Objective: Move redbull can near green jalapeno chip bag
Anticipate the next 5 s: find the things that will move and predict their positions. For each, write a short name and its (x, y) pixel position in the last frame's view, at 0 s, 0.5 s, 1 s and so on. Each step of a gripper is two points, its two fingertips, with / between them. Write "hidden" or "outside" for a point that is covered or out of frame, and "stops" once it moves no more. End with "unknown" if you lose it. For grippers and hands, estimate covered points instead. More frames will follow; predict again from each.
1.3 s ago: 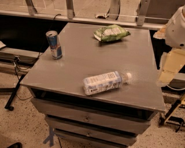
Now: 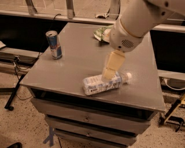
Red Bull can: (54, 45) (54, 45) (54, 45) (54, 45) (54, 45) (53, 45) (53, 45) (53, 45) (53, 44) (54, 42) (55, 40)
robot gripper: (105, 80)/(103, 38) (93, 79)/(93, 39) (81, 78)/(83, 40) (65, 76)/(71, 40) (53, 71)/(61, 39) (47, 67)/(55, 38) (45, 65)/(53, 38) (42, 61)/(52, 39) (43, 55)/(52, 38) (46, 48)/(53, 37) (49, 42)/(55, 36)

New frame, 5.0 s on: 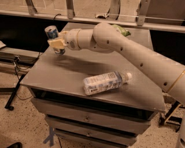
Red Bull can: (55, 40) (70, 37) (84, 34) (99, 29) (112, 23) (120, 25) (122, 29) (122, 32) (122, 33) stops
robot gripper: (49, 42)/(55, 36) (64, 39)/(69, 32) (78, 35)/(83, 29) (93, 30)/(98, 24) (106, 24)/(112, 18) (114, 26)/(120, 21) (116, 29)/(122, 24) (116, 31)/(122, 27) (116, 33)/(122, 28) (112, 36)/(124, 27) (115, 34)/(130, 22)

